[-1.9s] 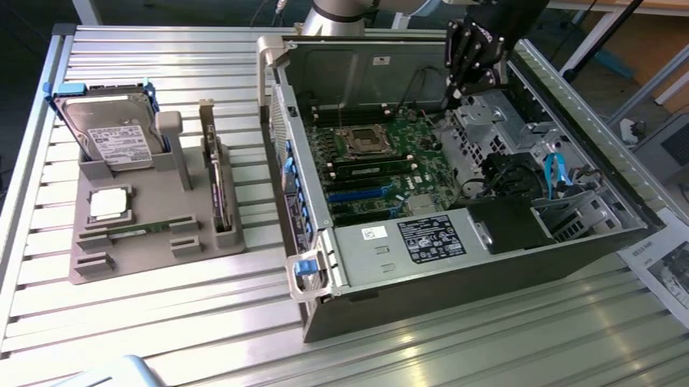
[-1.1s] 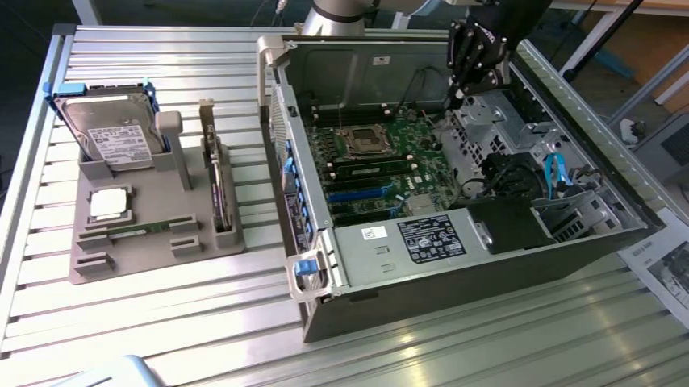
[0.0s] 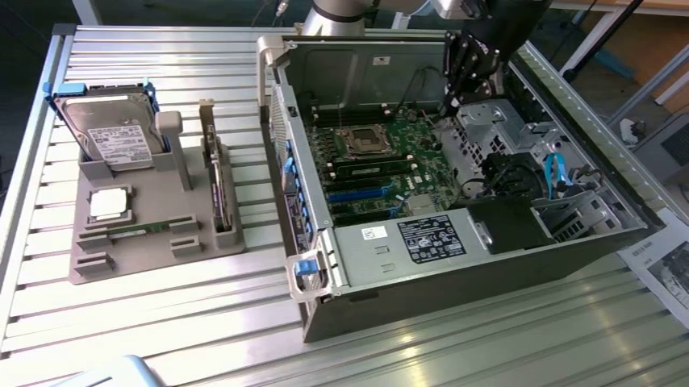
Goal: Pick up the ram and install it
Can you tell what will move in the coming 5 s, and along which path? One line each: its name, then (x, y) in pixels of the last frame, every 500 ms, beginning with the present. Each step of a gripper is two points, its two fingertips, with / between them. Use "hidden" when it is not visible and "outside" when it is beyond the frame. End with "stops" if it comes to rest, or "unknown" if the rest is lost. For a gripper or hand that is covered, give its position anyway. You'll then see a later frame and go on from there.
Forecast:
black robot gripper: (441, 118)/(439, 114) (438, 125)/(436, 121) (436, 131)/(434, 127) (434, 137)/(432, 132) (432, 142)/(430, 138) (431, 146)/(429, 142) (431, 148)/(429, 144) (432, 148)/(430, 144) (433, 148)/(431, 144) (427, 149)/(424, 145) (423, 151)/(420, 147)

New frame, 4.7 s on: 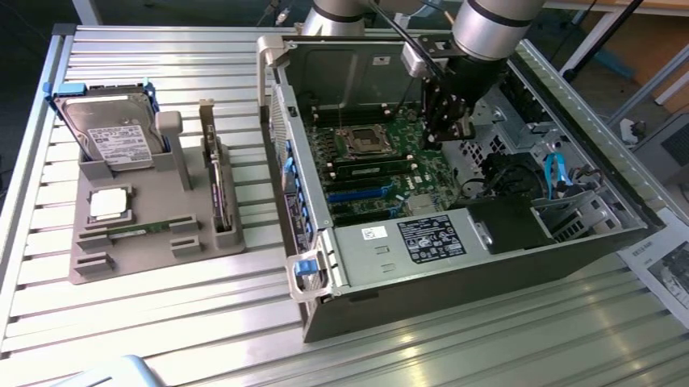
black robot gripper: (424, 149)/(422, 145) (421, 152)/(419, 148) (419, 154)/(417, 149) (418, 154)/(416, 149) (417, 154)/(415, 149) (416, 154)/(414, 149) (415, 155)/(413, 150) (413, 157)/(411, 153) stops

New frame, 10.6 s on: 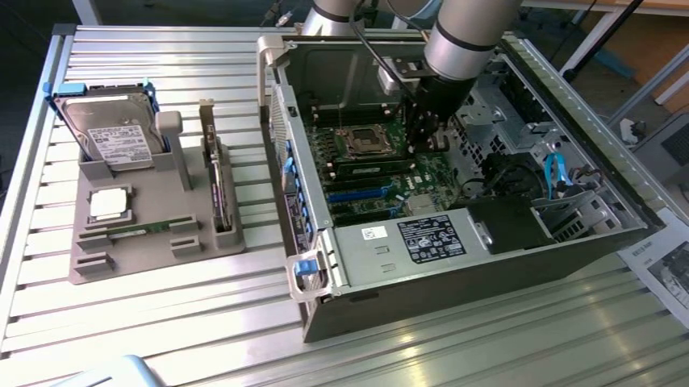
black robot gripper: (406, 158)/(404, 154) (395, 159)/(394, 155) (384, 160)/(383, 156) (372, 161)/(371, 157) (368, 161)/(367, 157) (368, 161)/(367, 157) stops

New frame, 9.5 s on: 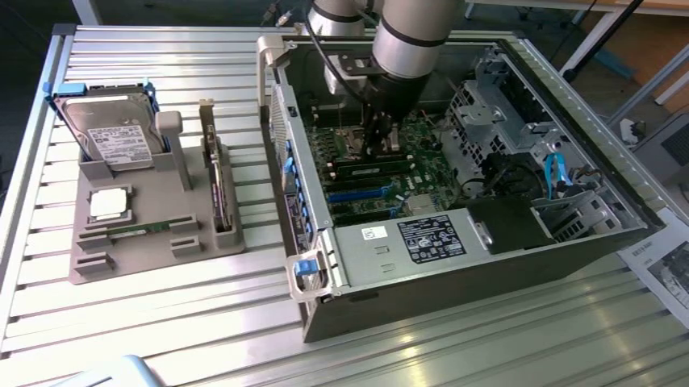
black robot gripper: (366, 159)/(365, 155) (357, 160)/(356, 156) (348, 162)/(347, 157) (342, 163)/(341, 159) (341, 165)/(340, 161) stops

